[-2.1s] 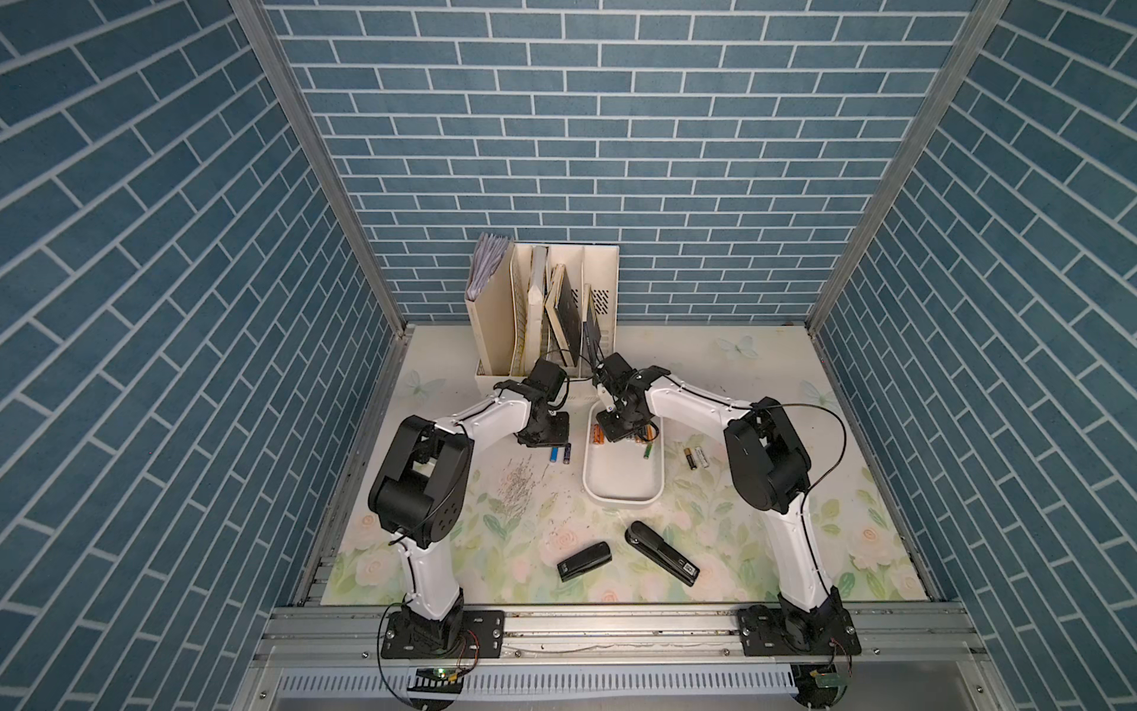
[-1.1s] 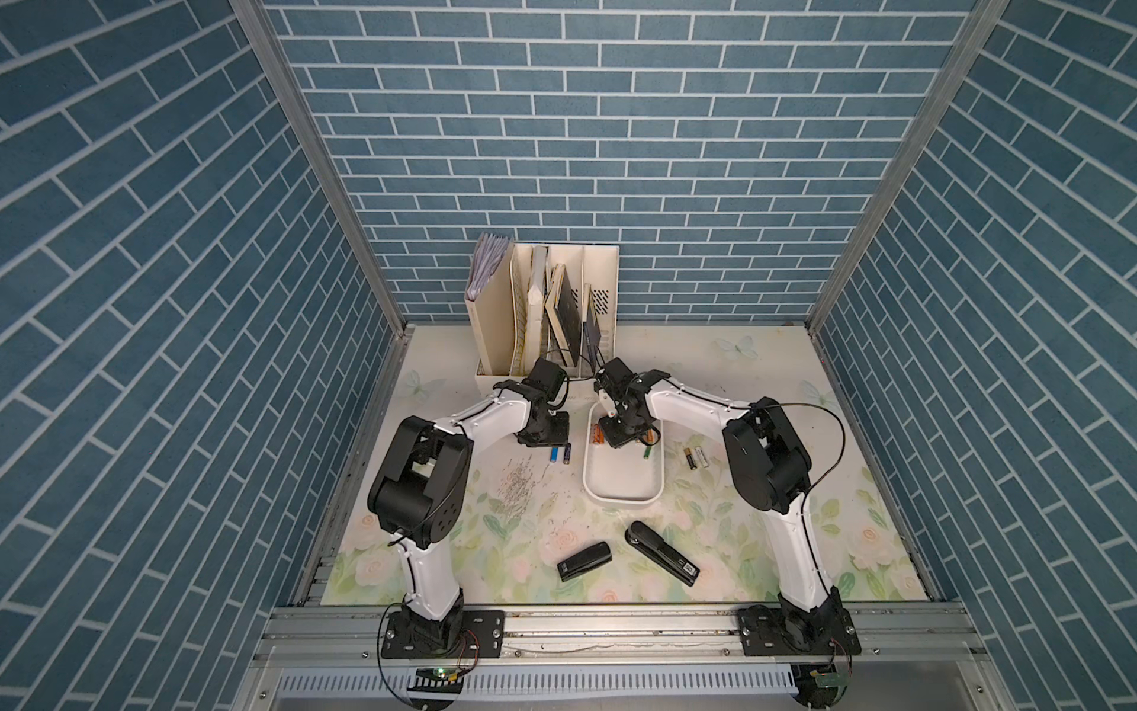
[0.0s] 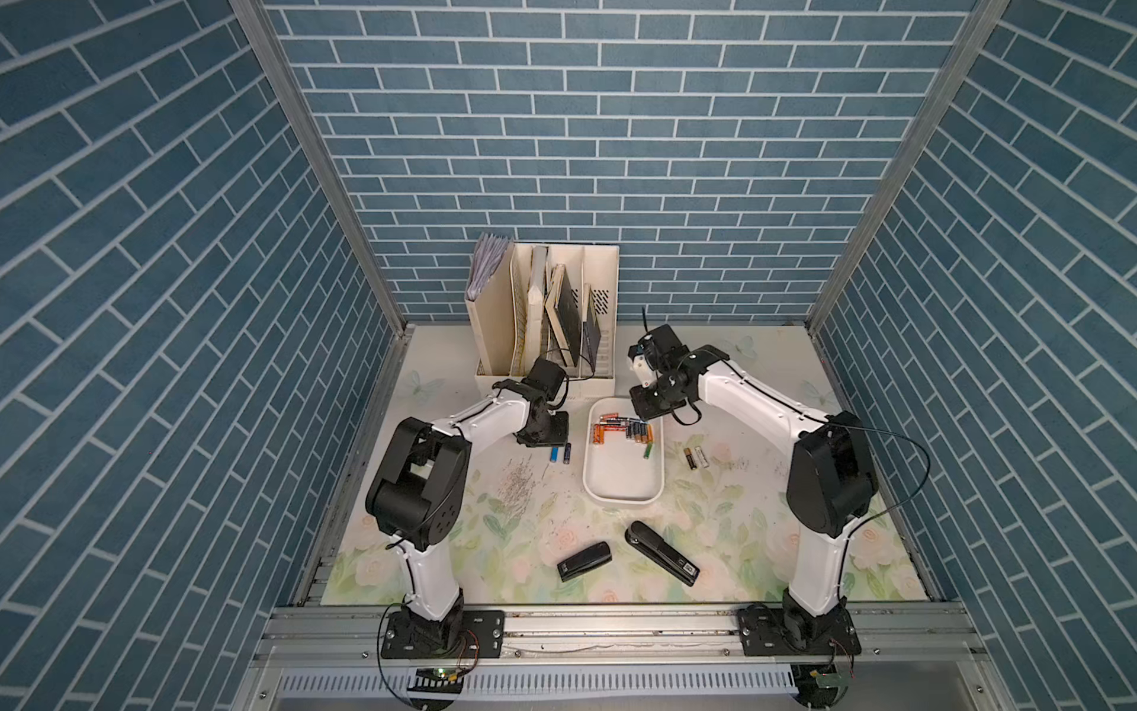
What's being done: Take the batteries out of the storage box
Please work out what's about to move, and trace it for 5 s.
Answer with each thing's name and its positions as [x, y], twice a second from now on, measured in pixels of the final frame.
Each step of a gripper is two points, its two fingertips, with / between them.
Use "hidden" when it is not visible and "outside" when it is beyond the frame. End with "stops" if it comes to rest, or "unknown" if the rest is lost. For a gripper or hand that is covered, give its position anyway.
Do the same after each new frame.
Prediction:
robot's left gripper: [547, 441]/[563, 441] [549, 437]/[565, 437] [550, 434]/[566, 434] [550, 435]/[566, 434] [550, 435]/[566, 435] [550, 435]/[566, 435] [551, 415]/[569, 415] [572, 369]/[591, 369] [610, 396]/[630, 399] [618, 421]/[637, 424] [620, 429]/[638, 431]
robot's right gripper: [637, 411]/[642, 410] [698, 436]/[702, 435] [709, 451]/[714, 450] [709, 452]/[714, 452] [709, 456]/[714, 455] [709, 456]/[716, 455] [706, 439]/[714, 438] [696, 396]/[705, 395] [697, 406]/[706, 405] stops

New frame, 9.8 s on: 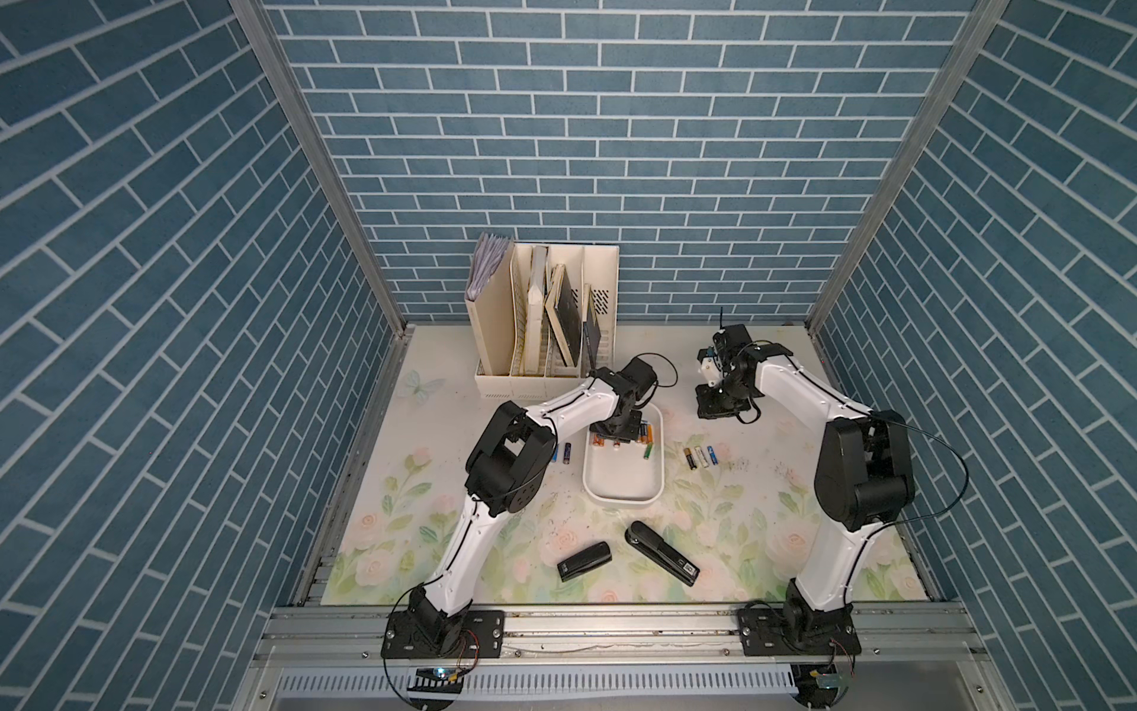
red battery: [615, 437] [615, 437] [615, 437] [613, 434] [600, 422] [560, 423] [538, 438] [540, 444] stops
robot's left gripper: [611, 435]/[622, 437] [612, 435]/[622, 437] [613, 436]/[621, 437] [614, 436]/[621, 437] [612, 417]/[619, 418] [559, 410]/[567, 409] [537, 440]/[544, 439] [539, 444]/[546, 444] stops

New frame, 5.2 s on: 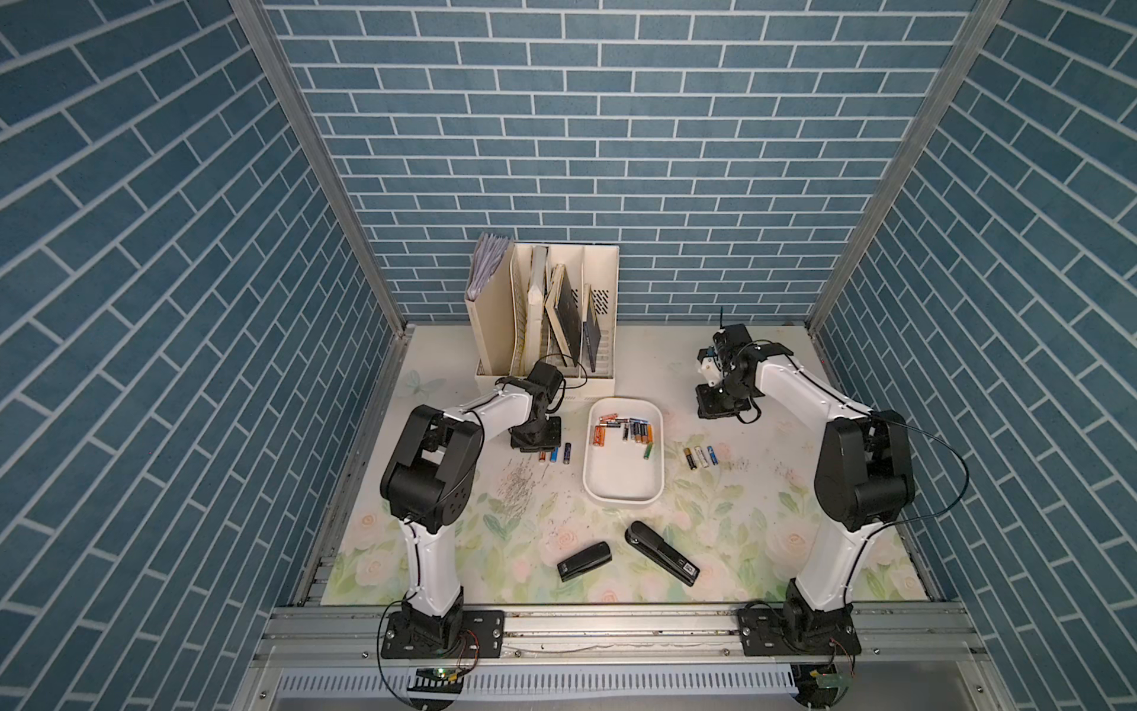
robot's left gripper: [537, 449]/[549, 449] [538, 432]/[550, 432] [547, 412]/[560, 411] [545, 426]/[558, 425] stops
robot's right gripper: [700, 415]/[709, 414] [693, 399]/[702, 398] [631, 406]/[640, 404] [603, 420]/[612, 418] [600, 424]/[608, 423] [601, 430]/[608, 428] [600, 434]/[608, 432] [601, 437]/[609, 435] [606, 436]/[612, 434] stops

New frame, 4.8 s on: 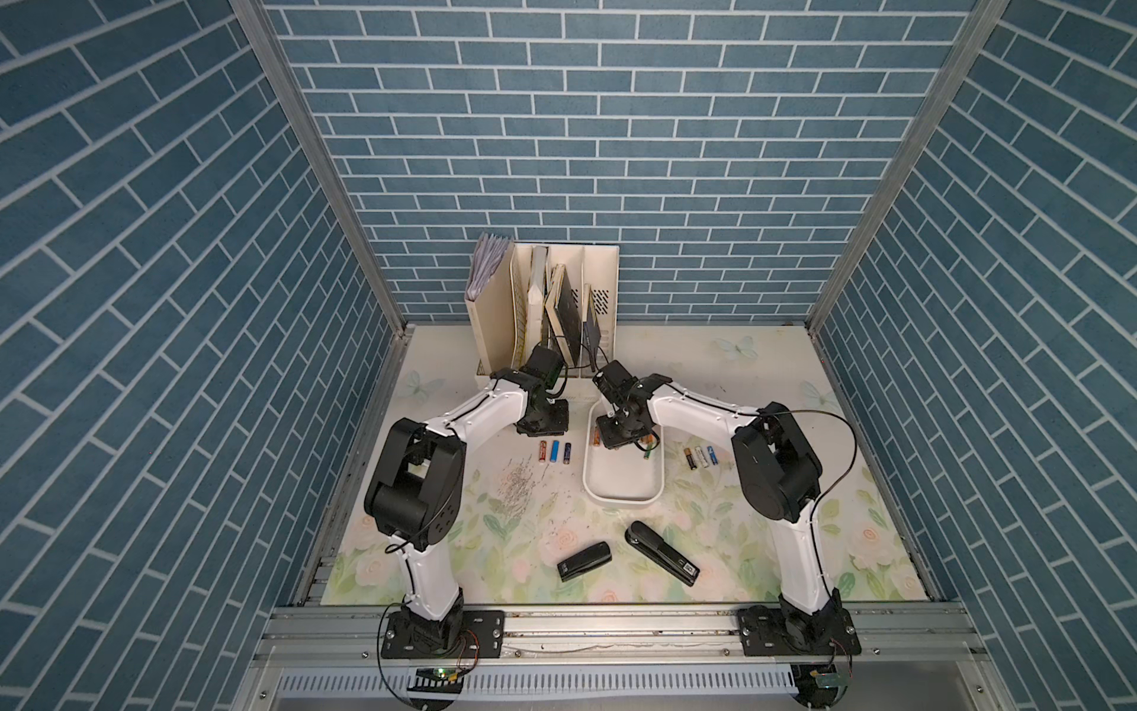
robot's left gripper: [549, 430]/[562, 429] [549, 430]/[562, 429] [549, 430]/[562, 430] [549, 430]/[562, 429] [549, 430]/[562, 430] [549, 431]/[562, 430] [549, 431]/[562, 430] [549, 431]/[562, 430] [562, 419]/[577, 418] [617, 426]/[633, 427] [636, 442]/[651, 444]
robot's right gripper: [609, 441]/[613, 439] [631, 412]/[636, 411] [712, 441]/[717, 440] [725, 450]/[729, 449] [723, 454]/[727, 453] [720, 454]/[725, 453] [719, 454]/[725, 453] [719, 452]/[726, 451] [717, 428]/[724, 427] [716, 417]/[723, 416] [717, 416]/[724, 415]

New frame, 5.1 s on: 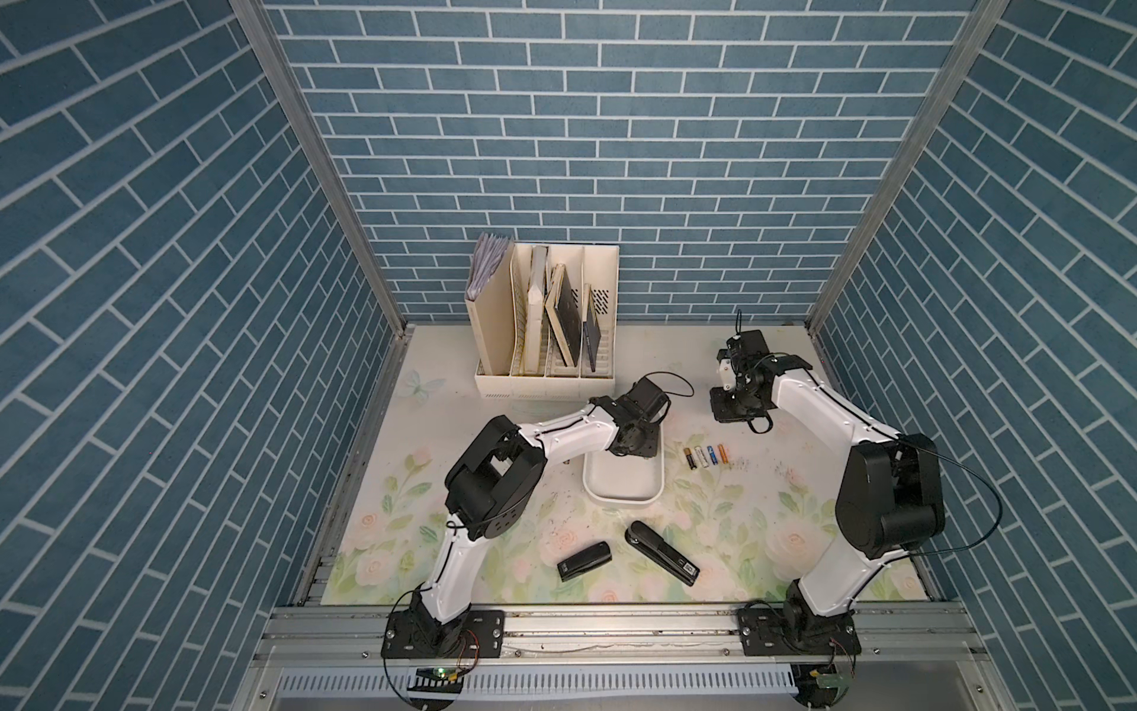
robot's left gripper: [635, 444]/[650, 446] [637, 445]/[650, 447] [640, 448]/[651, 450] [635, 449]/[643, 451] [632, 451]/[643, 453] [636, 450]/[643, 452] [631, 453]/[637, 455] [608, 434]/[615, 434] [543, 428]/[549, 428] [525, 442]/[531, 442] [528, 448]/[535, 448]

